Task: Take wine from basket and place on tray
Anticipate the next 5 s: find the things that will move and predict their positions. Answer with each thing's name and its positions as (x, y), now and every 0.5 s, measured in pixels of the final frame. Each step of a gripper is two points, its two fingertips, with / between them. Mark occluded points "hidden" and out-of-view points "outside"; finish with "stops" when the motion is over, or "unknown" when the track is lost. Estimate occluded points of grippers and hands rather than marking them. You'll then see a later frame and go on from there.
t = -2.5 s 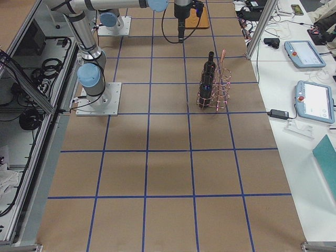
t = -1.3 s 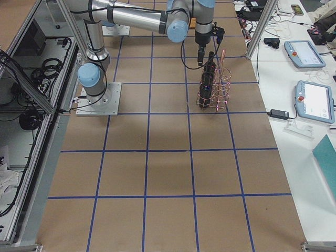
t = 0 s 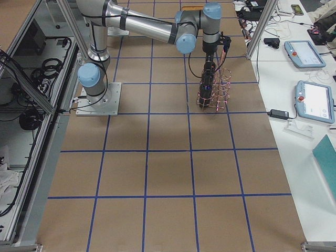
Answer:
dark wine bottle: (207, 81) (207, 81) (208, 77) (208, 71) (201, 54) (186, 38) (181, 37) (177, 38) (173, 38) stops
robot's right gripper: (209, 63)/(208, 72) (209, 66)/(208, 71) (209, 67)/(209, 71) (213, 57)/(213, 61) (204, 34)/(203, 38) (188, 19)/(187, 23) (178, 15)/(177, 18) (173, 20)/(172, 22) (174, 24)/(173, 27) (176, 21)/(175, 26) (186, 19)/(186, 27)

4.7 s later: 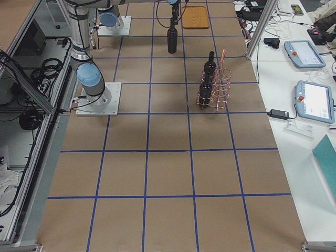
dark wine bottle: (172, 38) (172, 38) (172, 38) (172, 38) (172, 38) (172, 38) (172, 38) (172, 38) (173, 38) (176, 35) (179, 33)
robot's left gripper: outside outside outside (174, 5)/(174, 12) (174, 12)/(173, 19) (174, 14)/(174, 21) (174, 16)/(174, 23) (175, 19)/(175, 25) (173, 22)/(173, 26) stops
robot's right gripper: (178, 18)/(177, 25) (189, 22)/(191, 31) (180, 21)/(181, 31) (175, 25)/(177, 34) (174, 25)/(175, 35) (175, 26)/(176, 35) (175, 26)/(176, 36) (176, 28)/(176, 38) stops

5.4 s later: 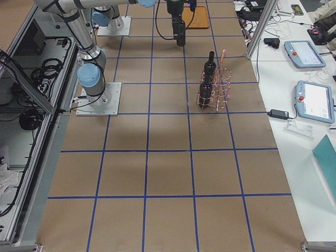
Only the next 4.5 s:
dark wine bottle: (181, 31) (190, 17) (196, 7) stops
robot's left gripper: (179, 17)/(179, 19) (192, 2)/(192, 4) outside outside outside outside outside outside outside outside

